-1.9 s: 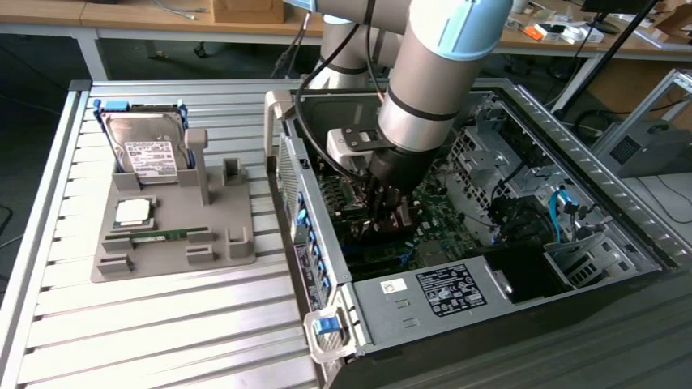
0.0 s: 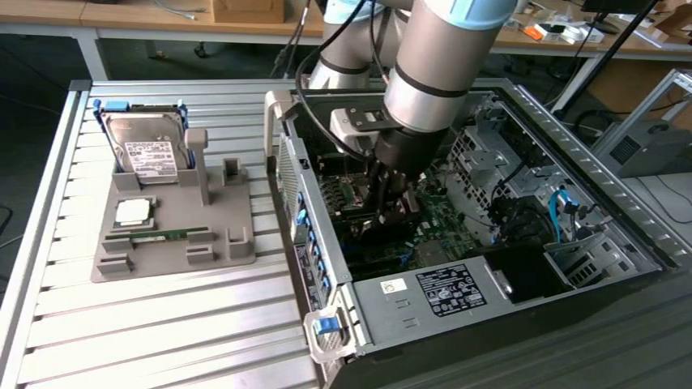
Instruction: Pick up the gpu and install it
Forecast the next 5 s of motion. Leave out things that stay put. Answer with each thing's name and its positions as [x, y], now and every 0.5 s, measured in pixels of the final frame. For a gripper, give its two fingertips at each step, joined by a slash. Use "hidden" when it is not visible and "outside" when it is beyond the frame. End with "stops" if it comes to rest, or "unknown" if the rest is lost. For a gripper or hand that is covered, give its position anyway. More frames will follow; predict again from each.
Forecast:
gripper: [371, 209]/[378, 227] [372, 206]/[377, 218] [379, 212]/[380, 212] [398, 210]/[399, 211] [409, 209]/[410, 210] [401, 211]/[401, 212] [380, 215]/[381, 215] [365, 219]/[365, 219] stops

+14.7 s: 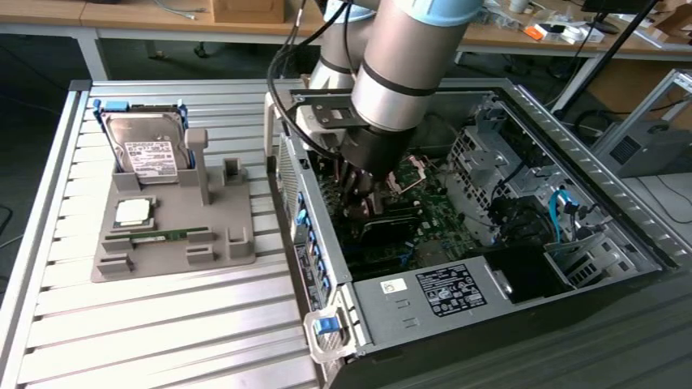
gripper: [341, 219]/[342, 220] [338, 218]/[338, 219] [332, 219]/[332, 219] [329, 219]/[329, 220] [326, 220]/[326, 220] [324, 220]/[324, 220] [323, 220]/[323, 221] [322, 220]/[322, 221] [320, 221]/[321, 221] [324, 220]/[324, 221] [334, 220]/[334, 220]

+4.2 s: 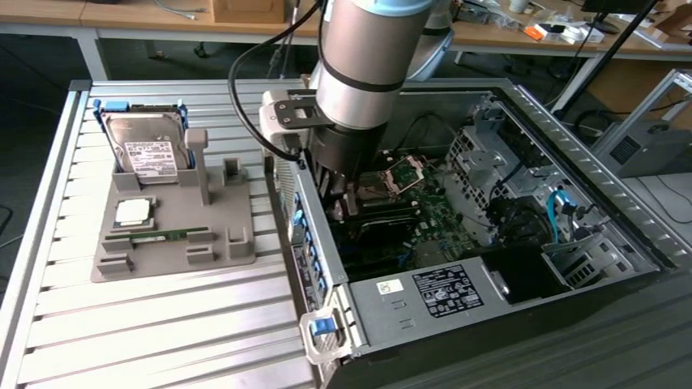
gripper: [321, 221]/[321, 221] [329, 220]/[329, 220] [338, 220]/[338, 220] [346, 219]/[346, 220] [351, 220]/[351, 220] [350, 221]/[350, 221] [348, 223]/[348, 223] [345, 226]/[346, 226] [345, 227]/[345, 228] [345, 227]/[345, 227] [347, 221]/[347, 221]

